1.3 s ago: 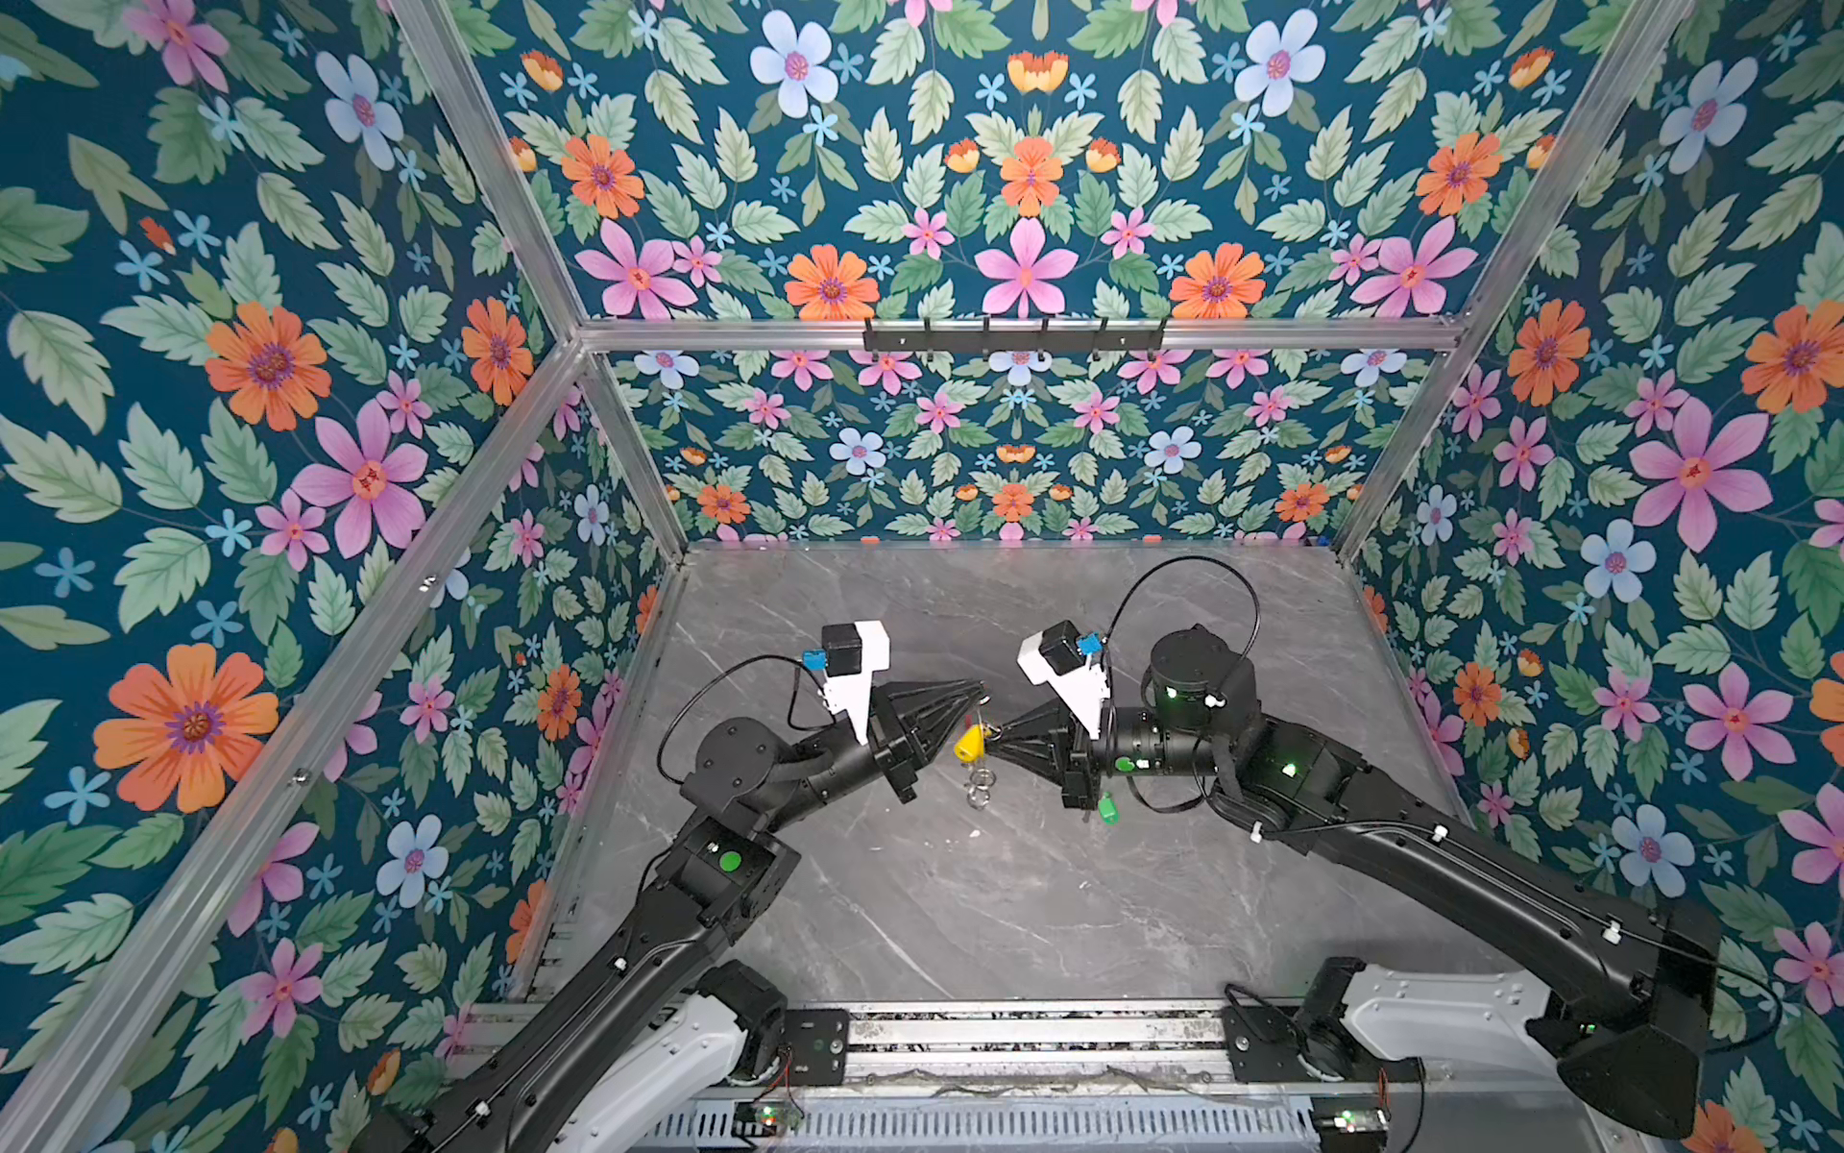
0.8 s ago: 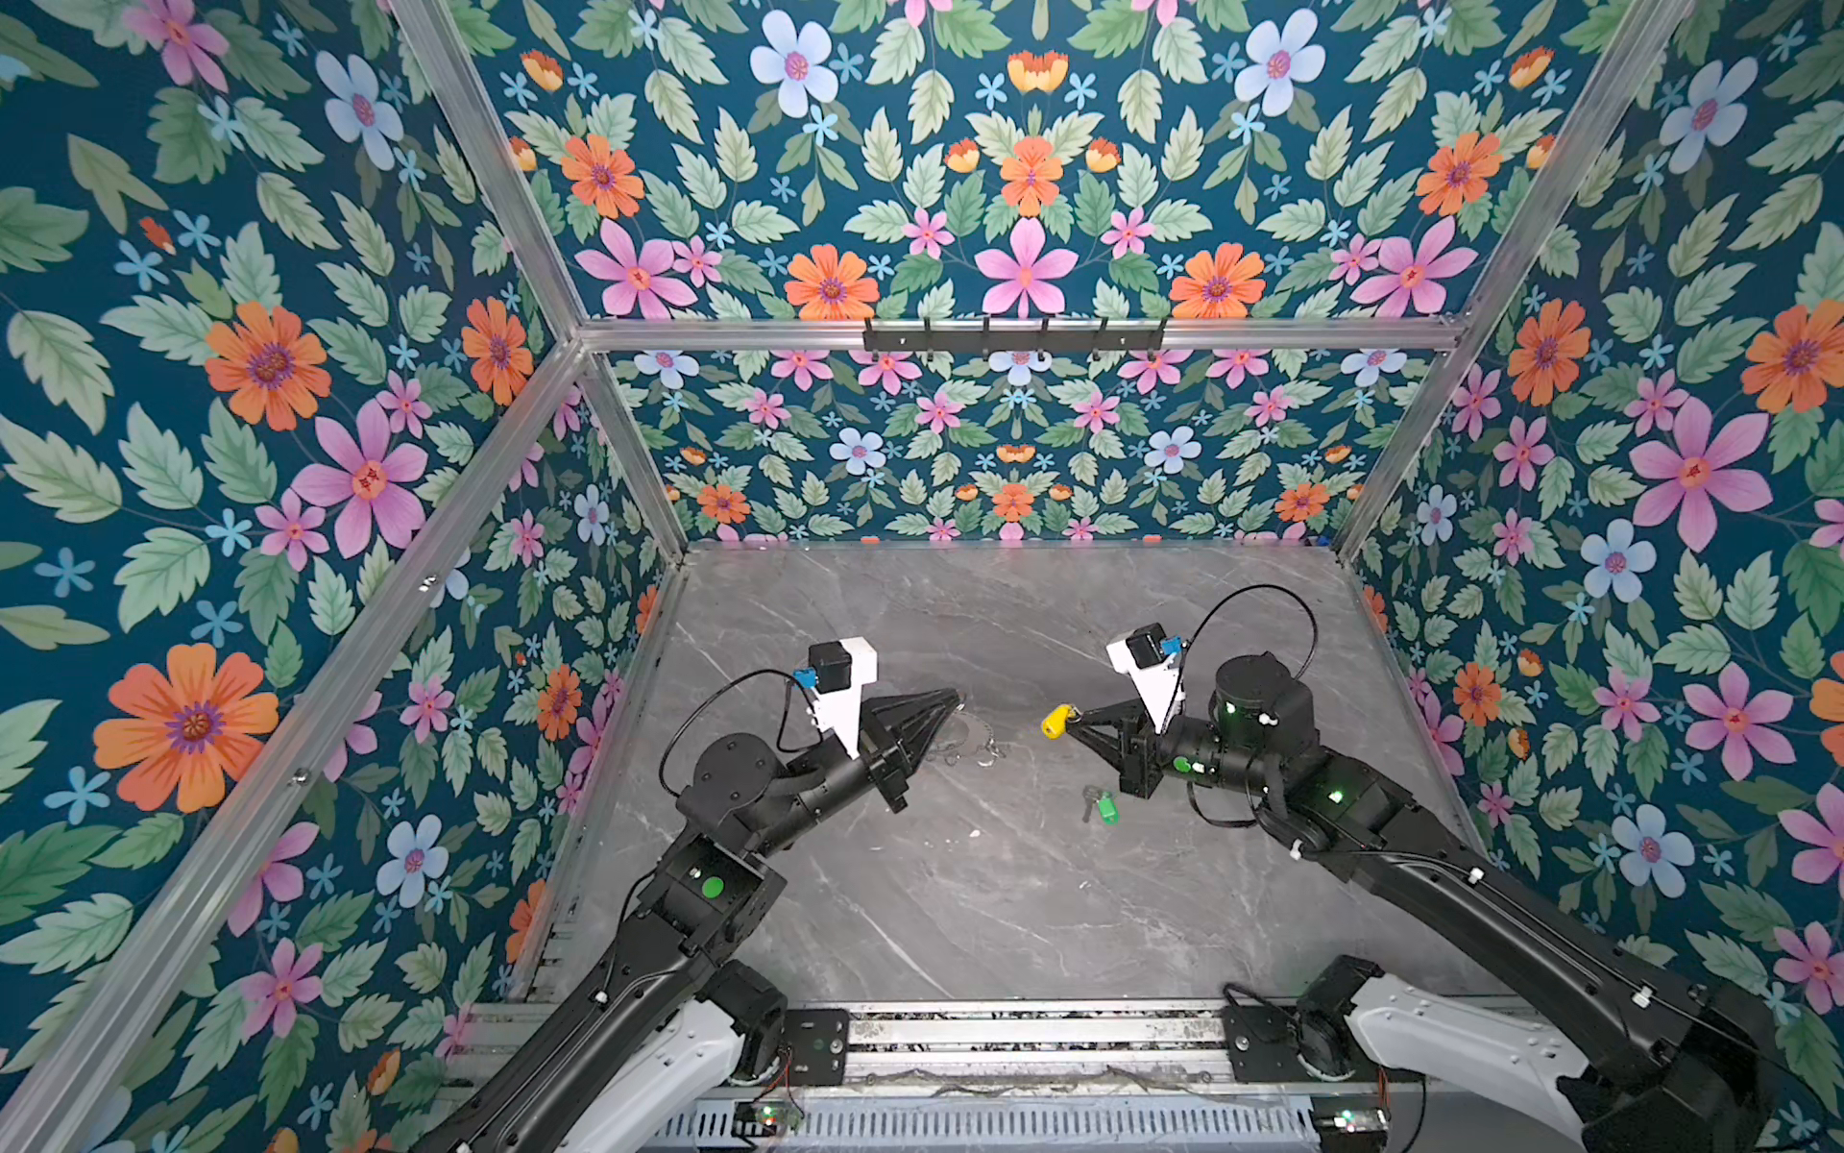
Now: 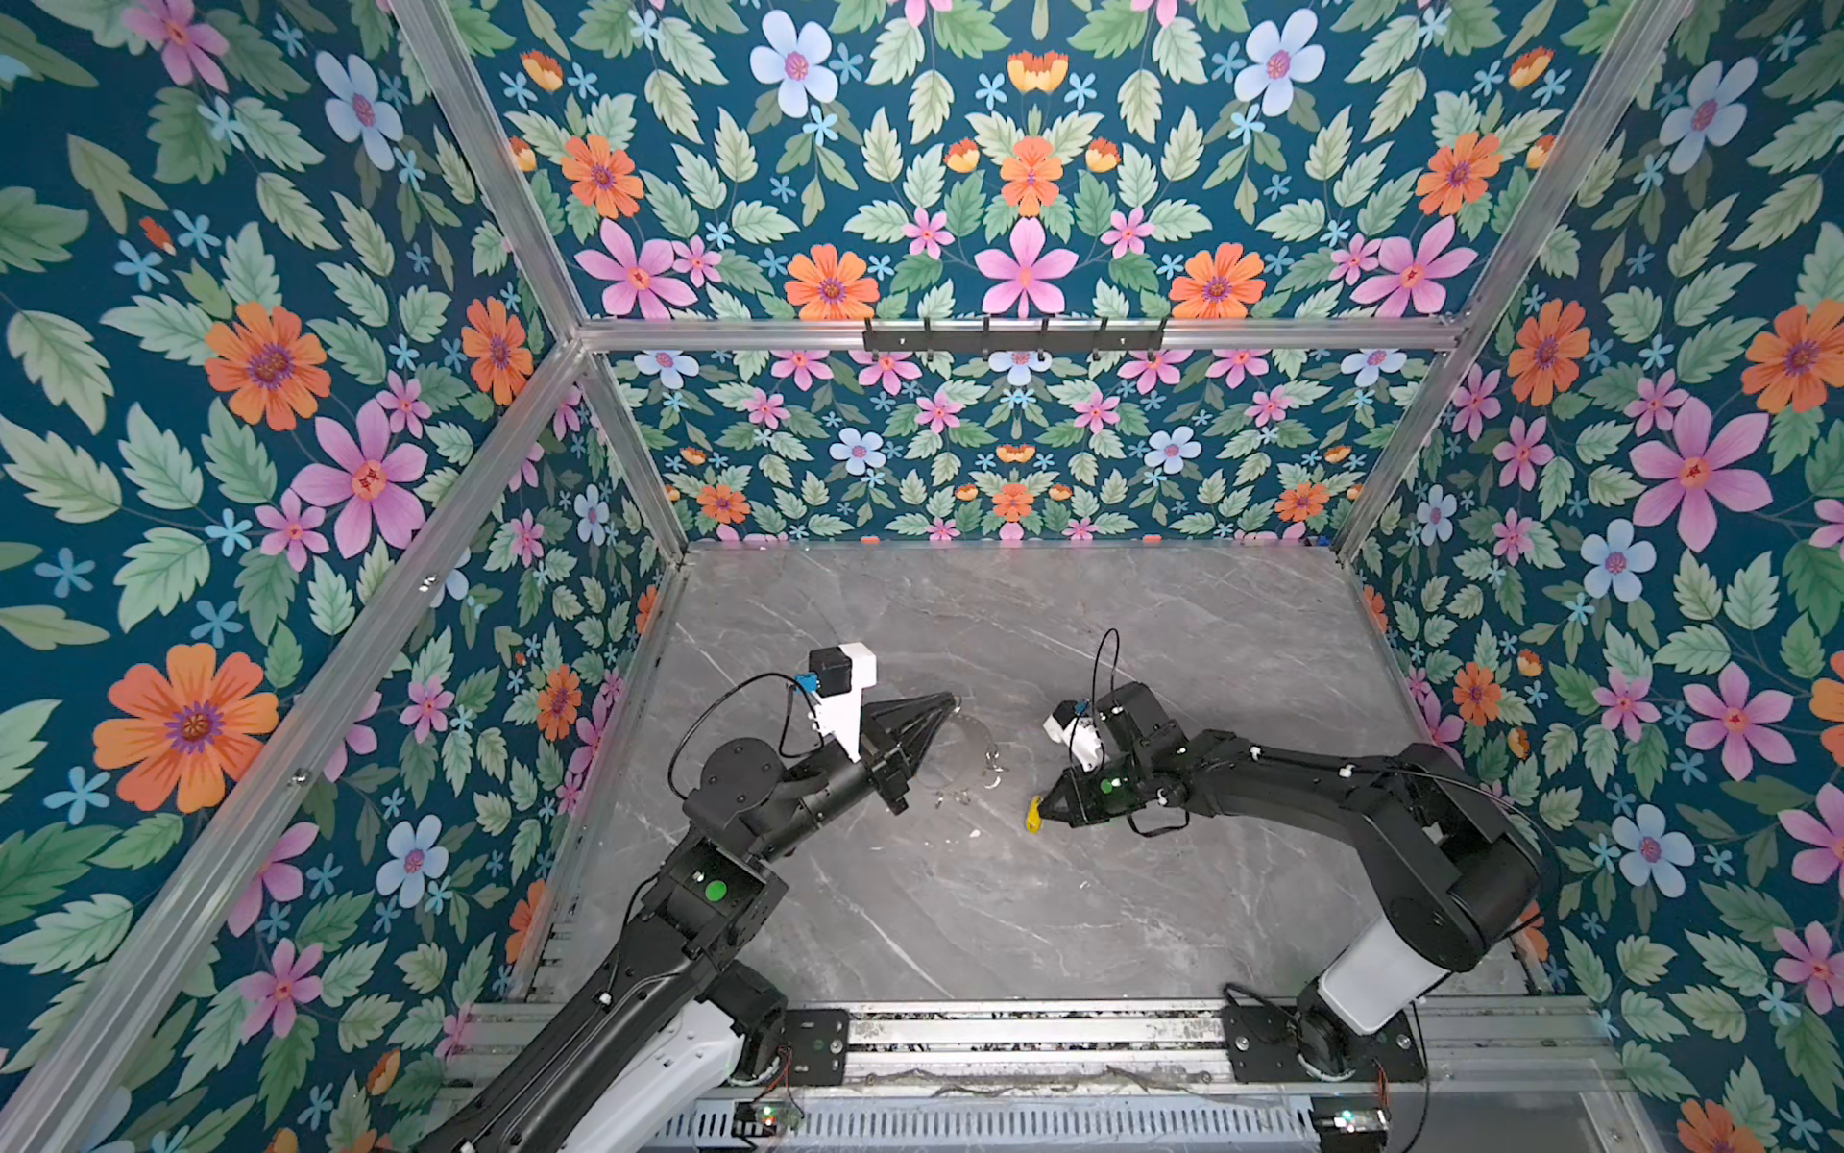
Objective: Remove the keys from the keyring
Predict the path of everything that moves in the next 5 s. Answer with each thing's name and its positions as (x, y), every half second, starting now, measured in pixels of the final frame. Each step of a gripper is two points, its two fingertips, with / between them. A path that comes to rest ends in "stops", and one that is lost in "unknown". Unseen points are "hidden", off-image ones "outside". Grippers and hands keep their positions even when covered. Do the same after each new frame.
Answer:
large metal keyring with red grip: (962, 747) (962, 749) (963, 749) (965, 749) (961, 761) (954, 787) (953, 807) stops
robot's left gripper: (954, 700)/(954, 700) (954, 700)/(954, 700) (955, 700)/(955, 700) (958, 697)/(958, 697) (959, 694)/(959, 694) (898, 656)/(954, 706) (891, 665)/(950, 711) (896, 669)/(953, 713) (893, 654)/(957, 685) (777, 637)/(851, 630) (718, 711)/(788, 698)
robot's right gripper: (1042, 812)/(1043, 812) (1034, 819)/(1050, 816) (1033, 778)/(1053, 768) (1001, 759)/(1017, 726) (976, 740)/(977, 739) (971, 742)/(971, 741) (964, 772)/(965, 771) (968, 767)/(985, 765) (1006, 730)/(1041, 722) (1057, 708)/(1116, 689) (1126, 667)/(1196, 661)

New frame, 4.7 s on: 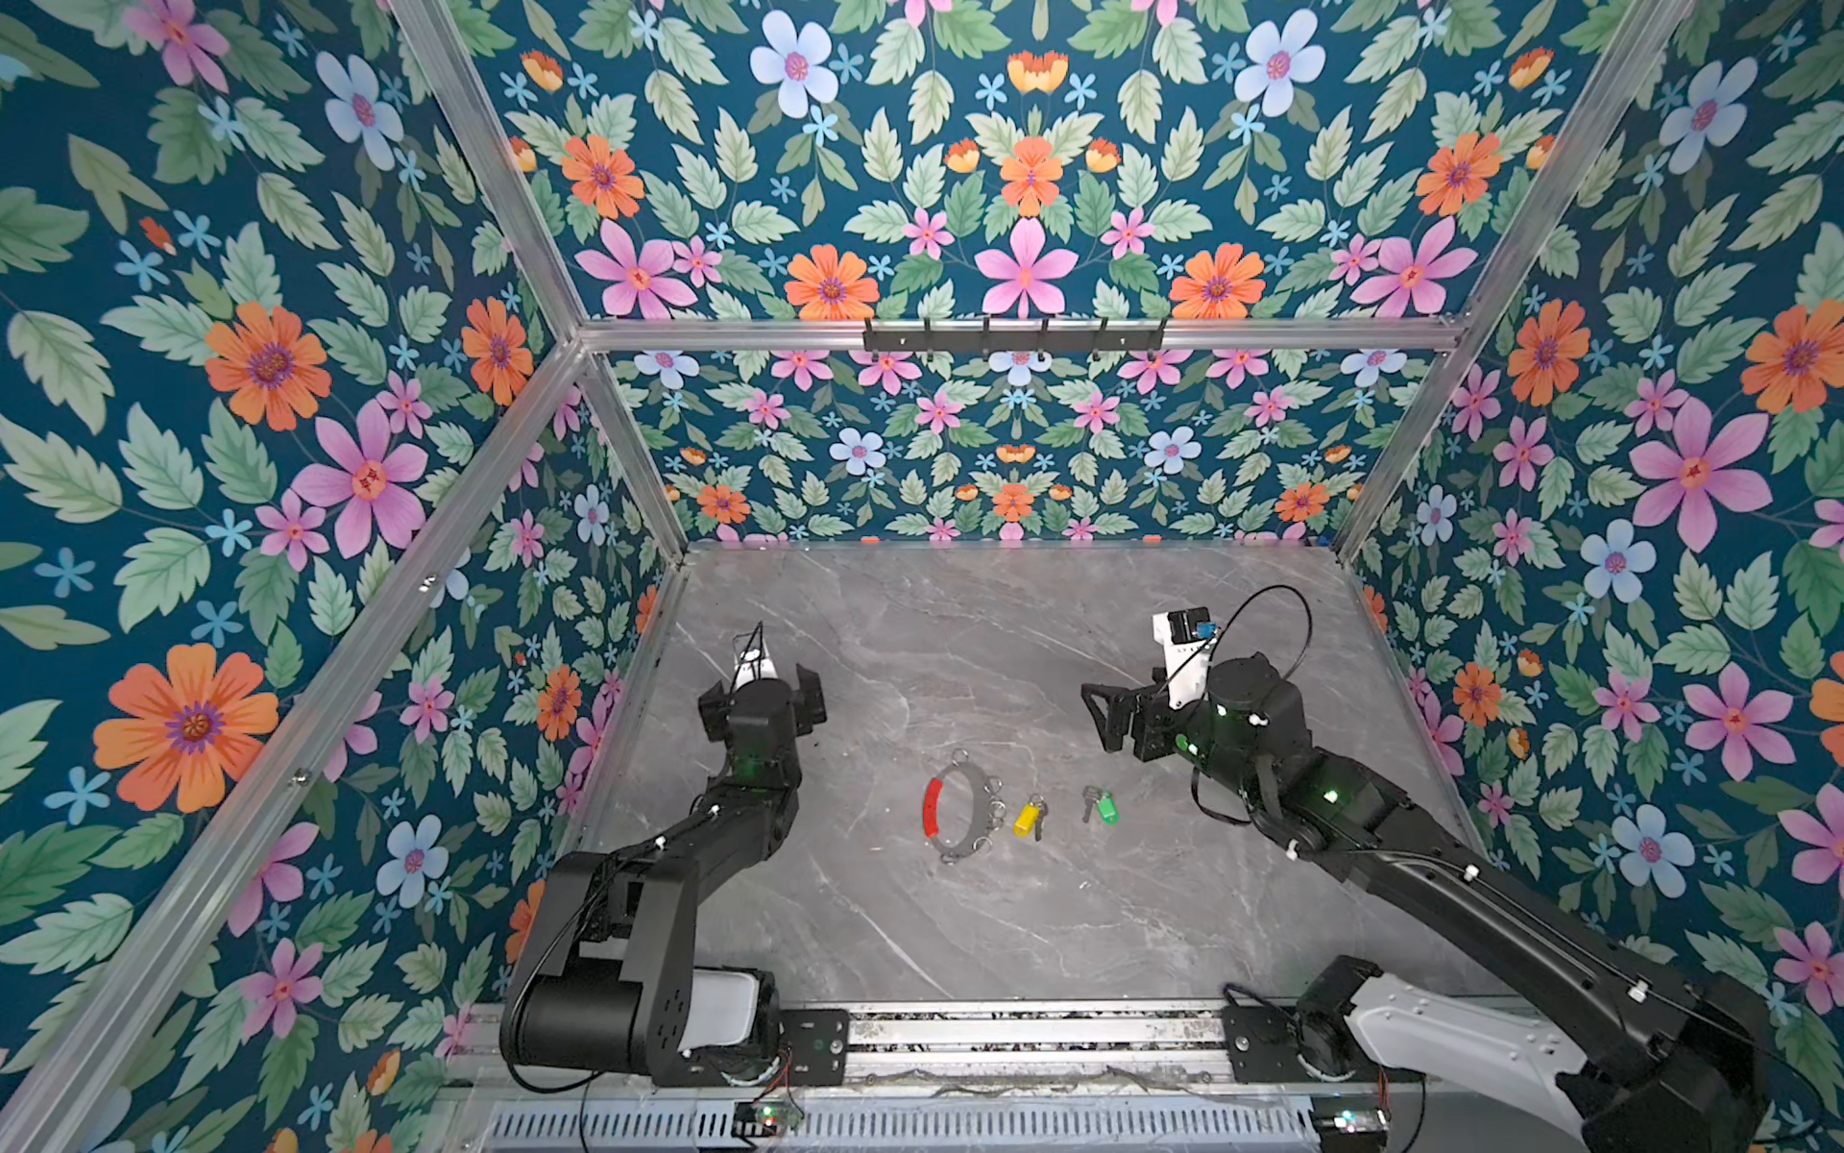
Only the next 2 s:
robot's left gripper: (723, 684)/(794, 670) (726, 718)/(795, 708) (722, 704)/(792, 693) stops
robot's right gripper: (1086, 691)/(1152, 675) (1197, 661)/(1271, 668) (1245, 715)/(1316, 728) (1235, 705)/(1303, 717) (1235, 705)/(1304, 717)

